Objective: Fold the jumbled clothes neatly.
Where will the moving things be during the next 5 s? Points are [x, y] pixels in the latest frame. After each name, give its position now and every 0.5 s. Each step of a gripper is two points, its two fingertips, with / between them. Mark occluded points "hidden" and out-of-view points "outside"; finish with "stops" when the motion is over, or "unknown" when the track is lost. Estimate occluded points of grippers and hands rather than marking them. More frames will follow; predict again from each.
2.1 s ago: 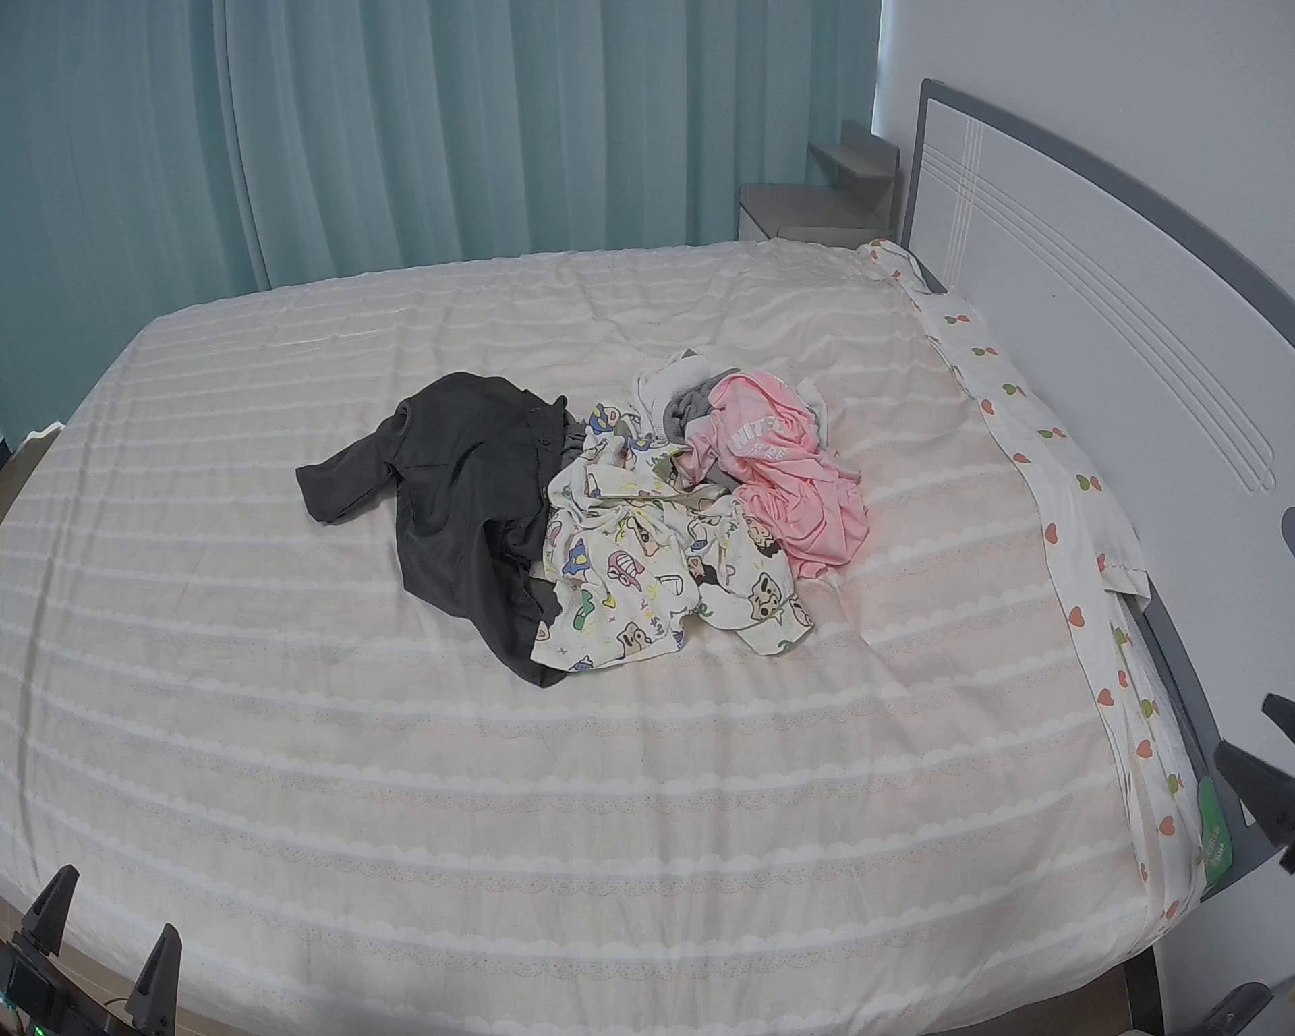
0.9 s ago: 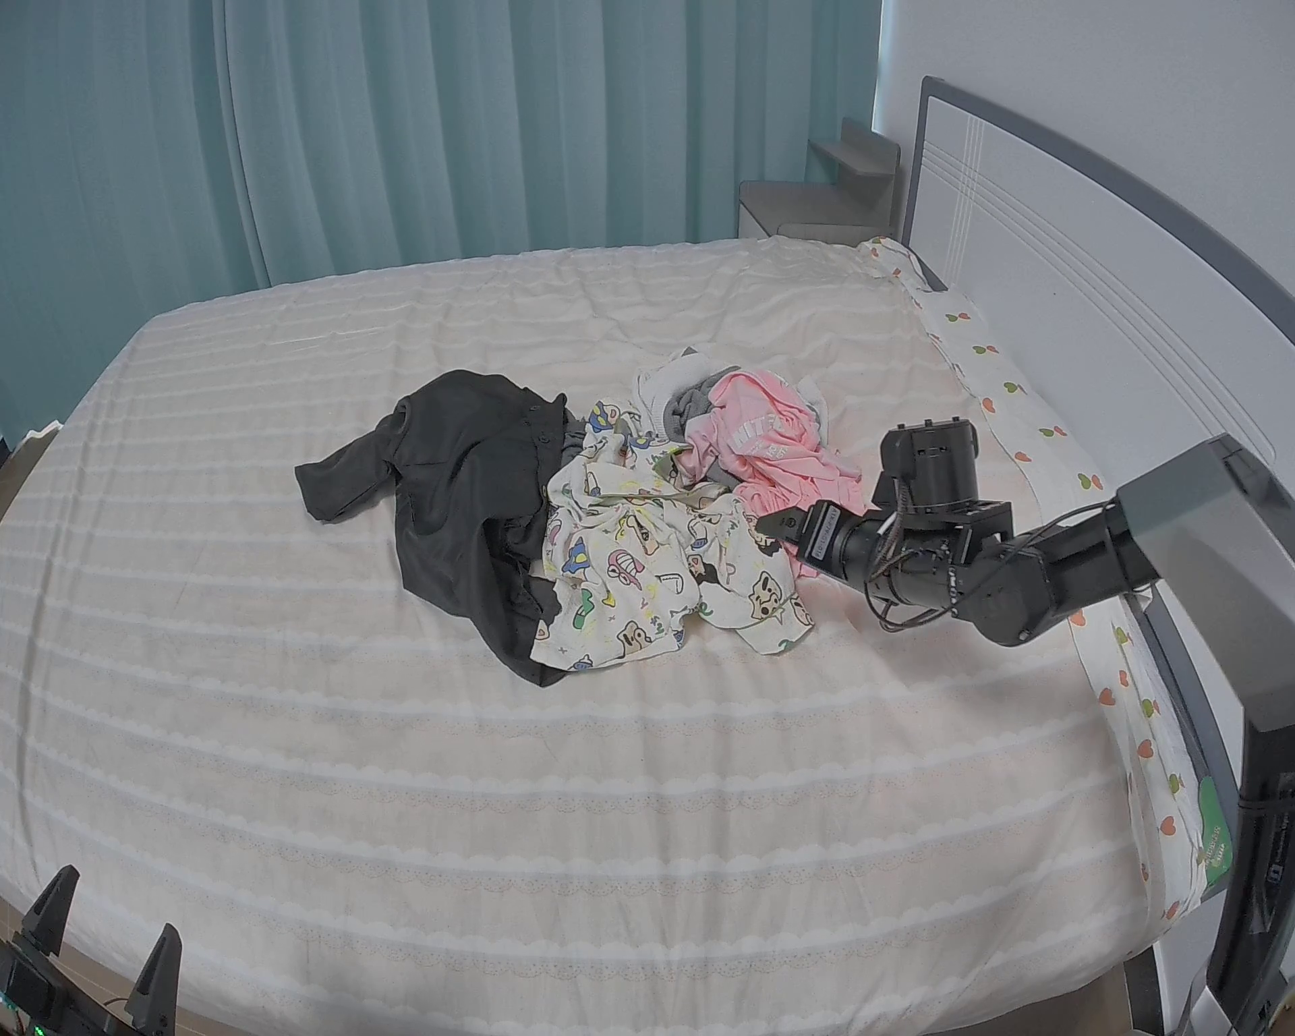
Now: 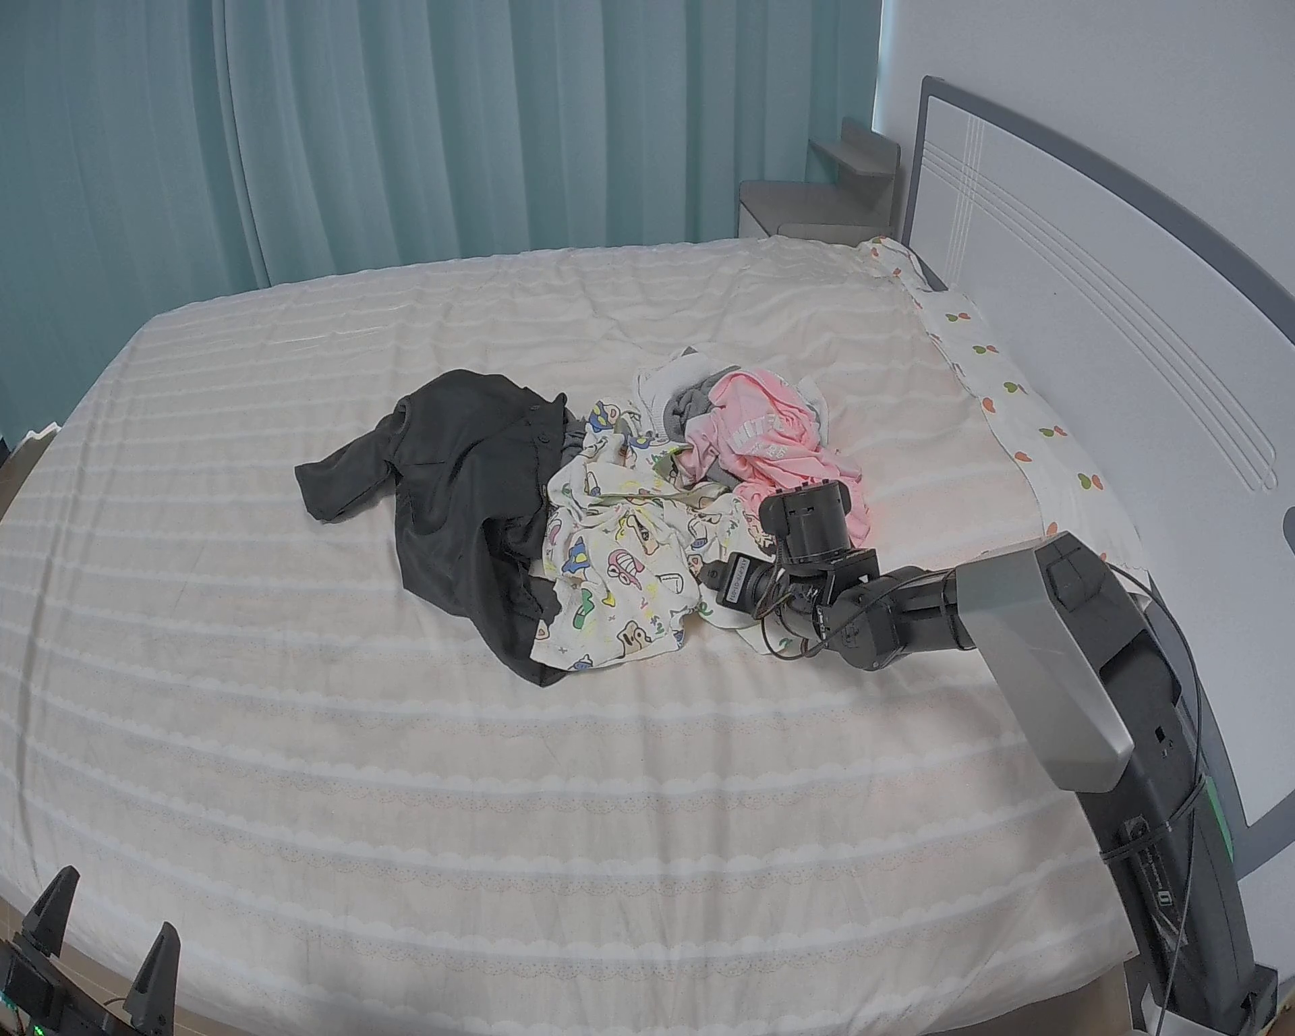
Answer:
white cartoon-print pajama shirt: [652, 550] [656, 548] [764, 581] [872, 613] [938, 628] [832, 568] [726, 509] [660, 478] [631, 466] [631, 459] [683, 468]
robot's left gripper: [73, 876]/[163, 931] [72, 876]/[163, 930] [70, 875]/[162, 929] [64, 874]/[150, 919] [46, 825]/[125, 931] [200, 807]/[241, 953] [425, 849]/[471, 994] [546, 735]/[639, 825] [599, 704]/[697, 771] [607, 692]/[704, 751] [675, 735]/[683, 738]
robot's right gripper: [707, 562]/[778, 587] [753, 564]/[757, 566] [767, 511]/[772, 514] [902, 334]/[906, 340] [1053, 202]/[1053, 210] [887, 125]/[891, 133] [706, 84]/[714, 93] [638, 49]/[647, 59] [601, 37]/[610, 47] [602, 30]/[612, 40] [647, 23]/[656, 33]

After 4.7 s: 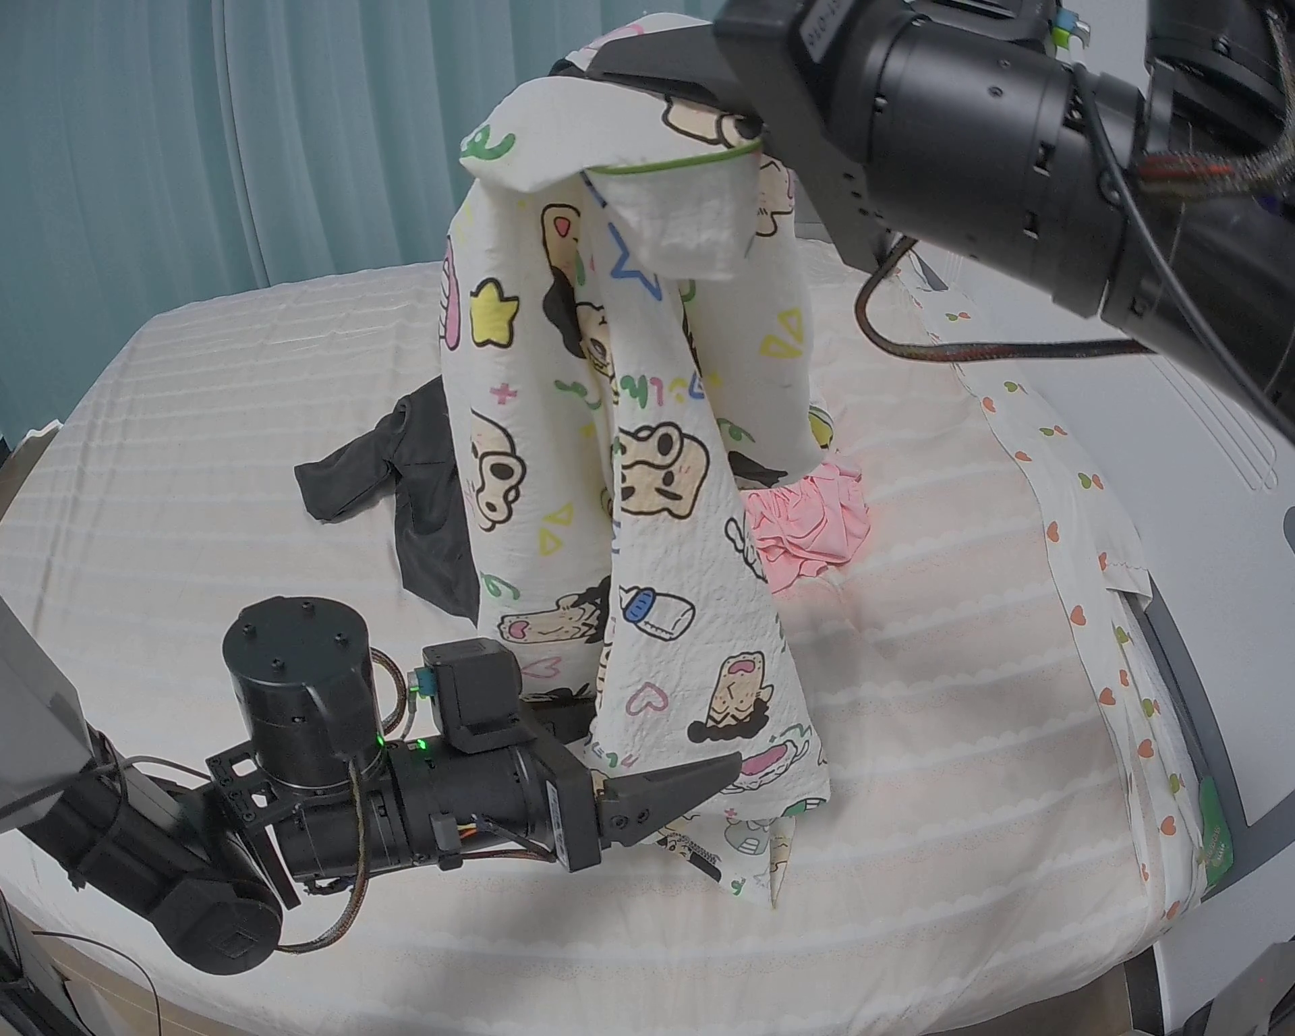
white cartoon-print pajama shirt: [635, 457] [715, 475] [751, 514] [692, 535] [648, 502] [678, 510] [688, 528] [686, 533] [678, 531] [666, 526] [650, 509]
robot's left gripper: [634, 697]/[727, 753] [676, 716]/[680, 717] [581, 610]/[584, 610] [309, 404]/[312, 403] [170, 264]/[174, 262] [164, 341]/[168, 340] [155, 361]/[159, 360] [151, 364]/[154, 364] [147, 362]/[150, 361] [145, 356]/[149, 355] [129, 333]/[133, 332]
robot's right gripper: [607, 28]/[616, 39] [729, 39]/[735, 48] [949, 181]/[953, 188] [1036, 302]/[1040, 308] [1120, 281]/[1121, 288] [1165, 265]/[1165, 272] [1172, 258]/[1172, 265] [1168, 264]/[1167, 271] [1152, 265]/[1152, 272] [1140, 251]/[1140, 258] [1116, 225]/[1117, 232]

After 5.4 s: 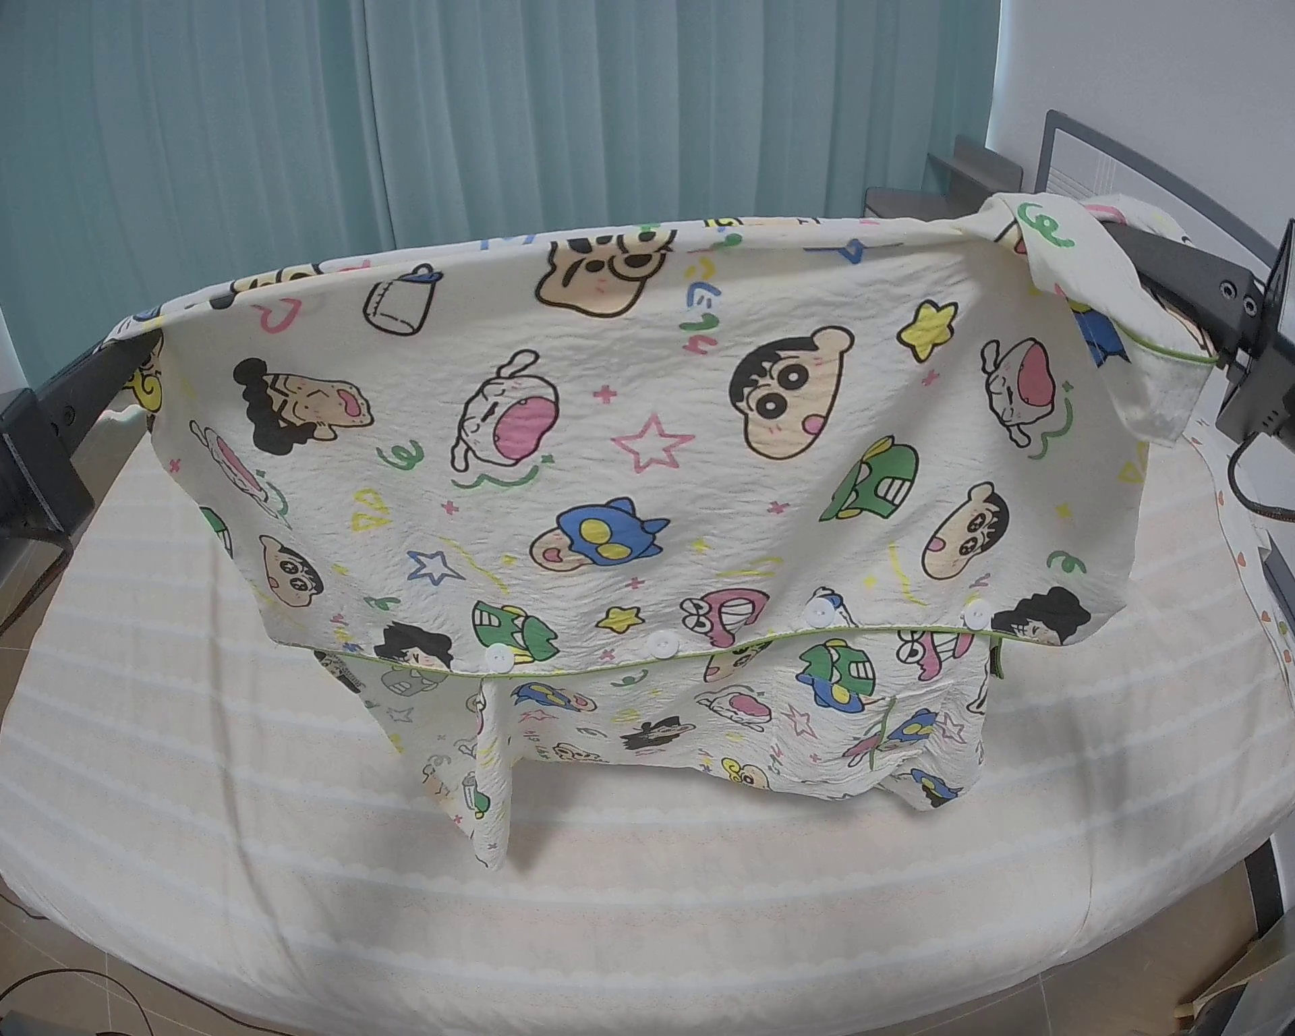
white cartoon-print pajama shirt: [635, 492] [623, 502] [629, 498] [652, 496] [641, 566] [631, 636] [623, 699] [626, 742] [633, 780] [635, 789] [633, 793]
robot's left gripper: [126, 325]/[130, 323] [124, 318]/[127, 317] [121, 330]/[124, 329] [104, 351]/[107, 351] [82, 368]/[85, 367] [85, 417]/[88, 417] [168, 497]/[172, 497] [257, 505]/[261, 505] [335, 520]/[339, 520] [376, 538]/[379, 538] [363, 528]/[393, 527]
robot's right gripper: [1097, 207]/[1098, 214] [1073, 206]/[1074, 213] [1106, 227]/[1106, 234] [1175, 267]/[1174, 272] [1212, 263]/[1210, 269] [1174, 306]/[1173, 311] [1030, 437]/[1032, 439] [929, 443]/[933, 446] [838, 500]/[842, 501] [805, 518]/[809, 520] [764, 523]/[792, 537]

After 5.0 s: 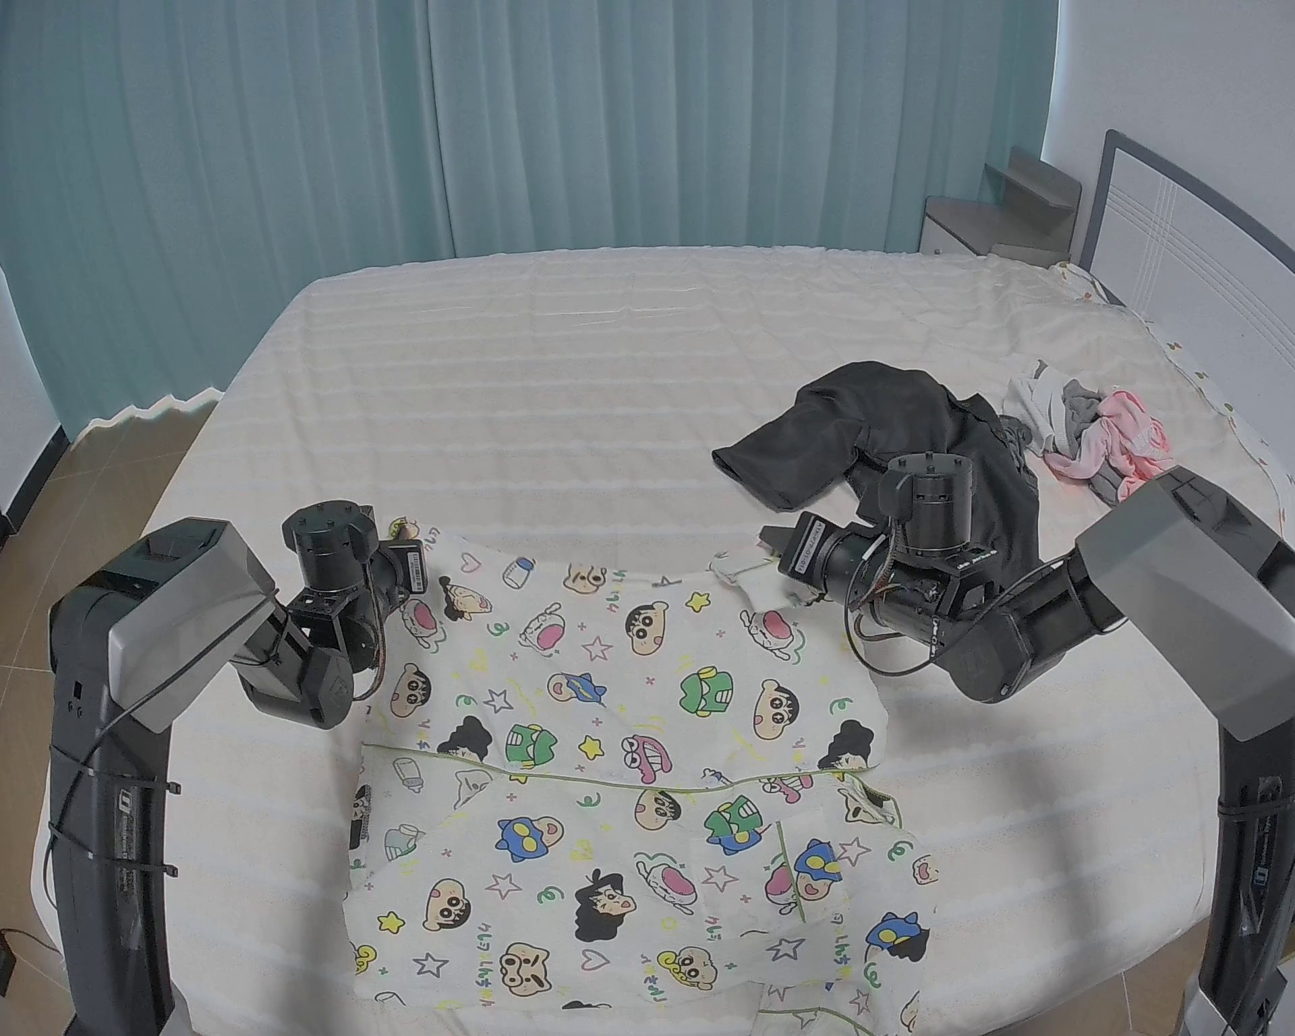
robot's left gripper: [363, 528]/[393, 527] [304, 536]/[383, 526] [295, 638]/[375, 609] [299, 798]/[348, 735] [287, 813]/[318, 740] [269, 801]/[288, 724] [269, 801]/[287, 724] [275, 809]/[294, 733] stops
robot's right gripper: [764, 523]/[792, 537] [819, 513]/[885, 555] [899, 623]/[960, 671] [876, 729]/[933, 768] [788, 731]/[853, 765] [684, 723]/[769, 747] [612, 762]/[712, 776] [709, 752]/[806, 776] [810, 767]/[893, 797] [835, 840]/[918, 859] [826, 884]/[831, 885]

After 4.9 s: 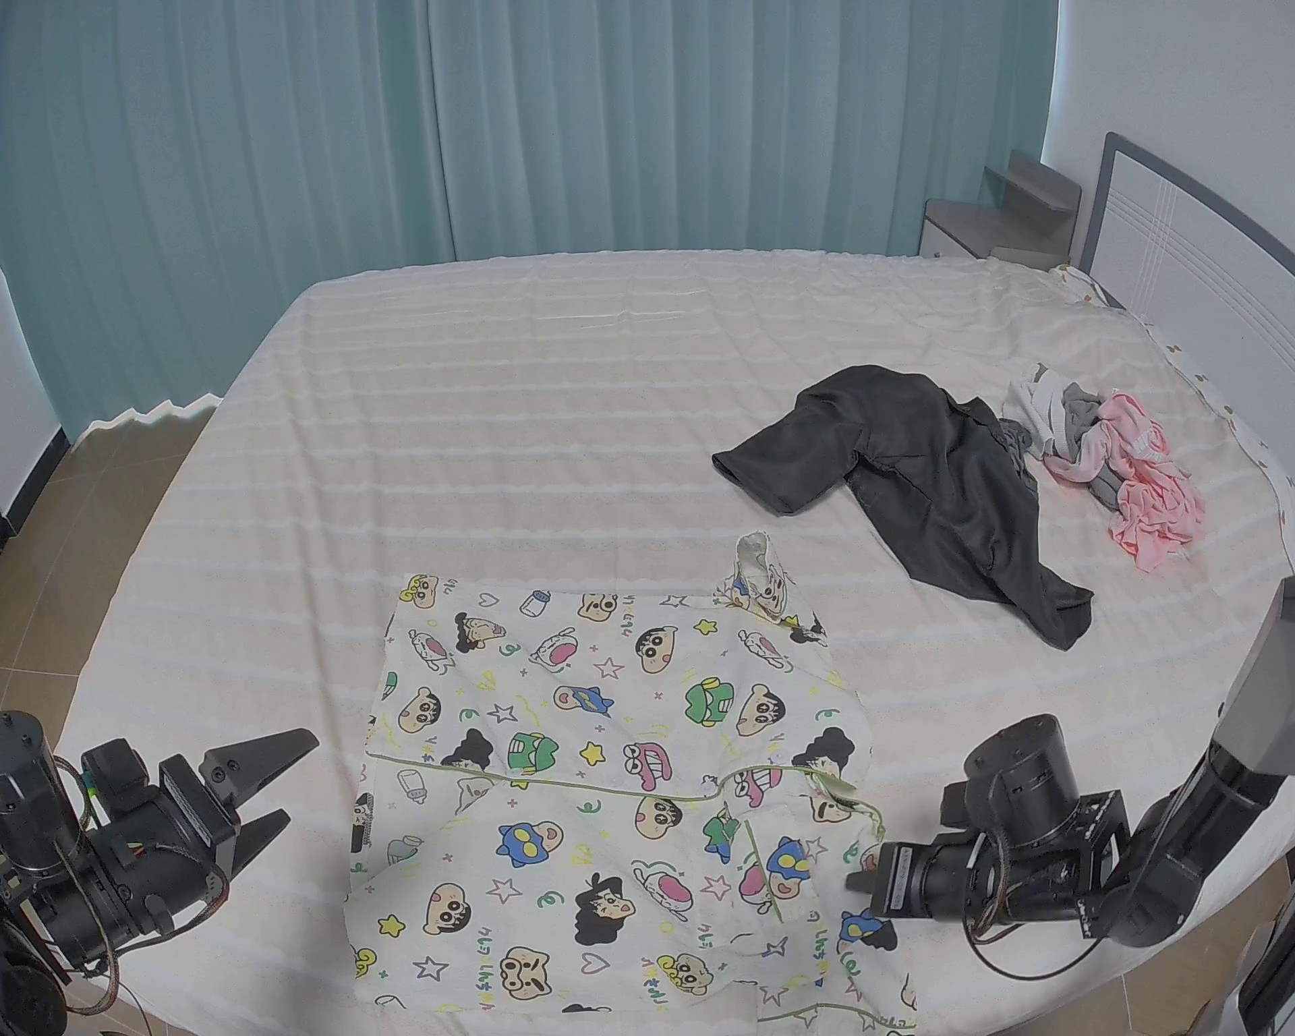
white cartoon-print pajama shirt: [627, 797] [608, 799] [603, 799] [603, 799] [603, 799] [603, 799] [603, 799] [603, 799] [603, 799] [589, 797] [589, 797]
robot's right gripper: [847, 869]/[853, 870] [720, 923]/[726, 922] [577, 891]/[687, 876] [558, 873]/[674, 863] [620, 862]/[731, 863] [761, 822]/[849, 843] [787, 833]/[869, 859] [814, 807]/[890, 840] [767, 799]/[852, 831] [689, 782]/[780, 812] [723, 801]/[729, 802]

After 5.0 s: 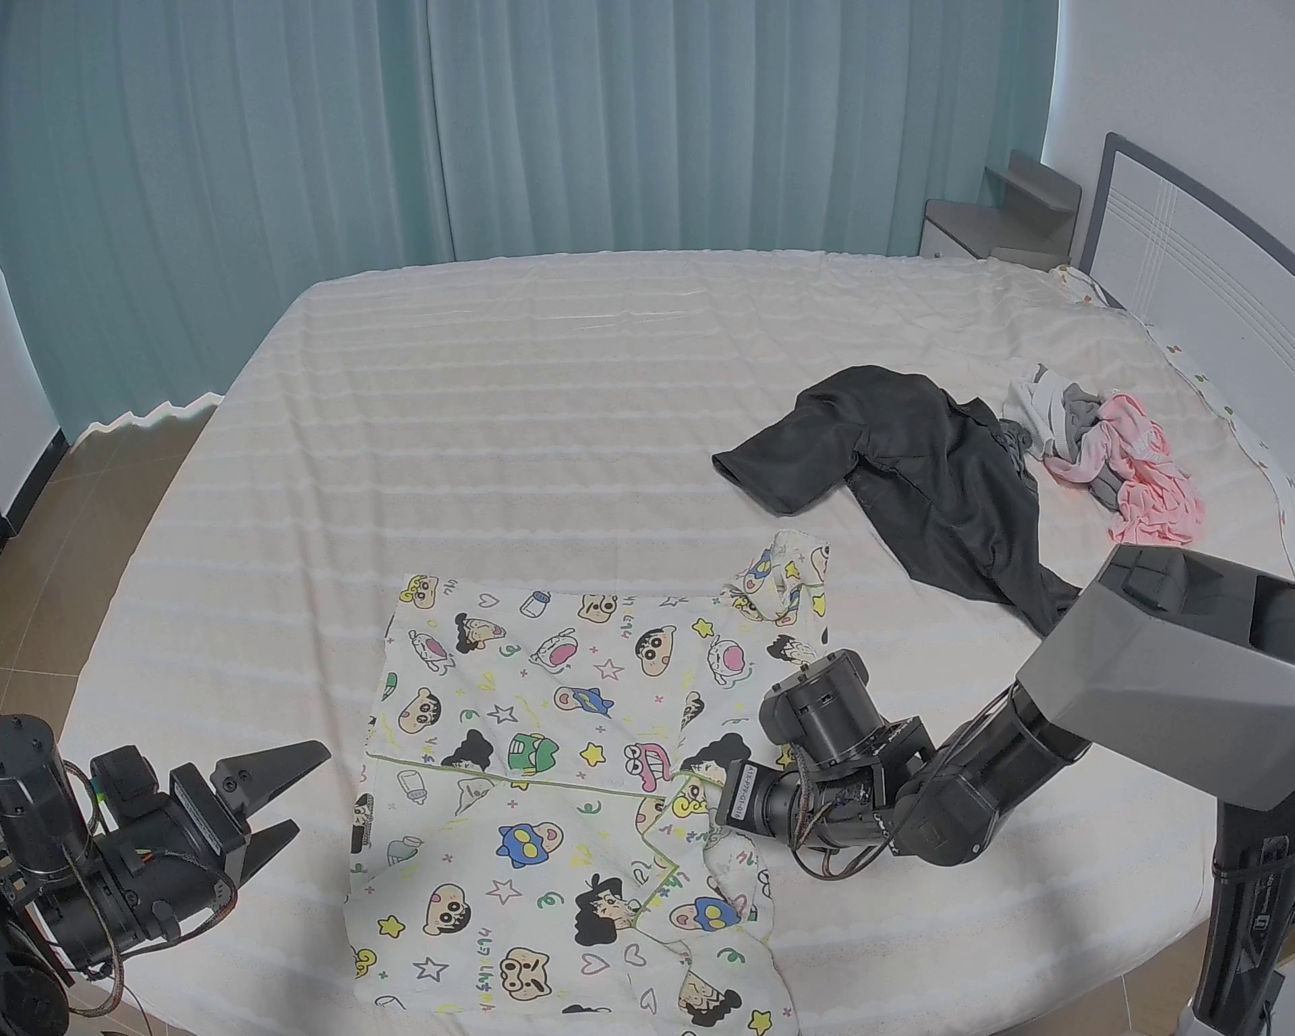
white cartoon-print pajama shirt: [589, 797] [603, 797] [629, 795] [659, 794] [694, 795] [703, 795] [712, 795] [711, 763] [711, 731] [712, 718] [716, 717]
robot's left gripper: [290, 824]/[313, 751] [289, 824]/[313, 751] [289, 824]/[314, 752] [290, 823]/[323, 760] [307, 819]/[350, 762] [326, 778]/[376, 718] [349, 838]/[407, 784] [362, 870]/[418, 812] stops
robot's right gripper: [723, 801]/[729, 802] [770, 799]/[775, 801] [888, 791]/[893, 792] [986, 760]/[990, 761] [1029, 746]/[1033, 747] [1039, 748]/[1053, 753] [1022, 736]/[1083, 770] [939, 875]/[1011, 880] [894, 894]/[971, 889] [904, 892]/[918, 891] [956, 868]/[959, 868]

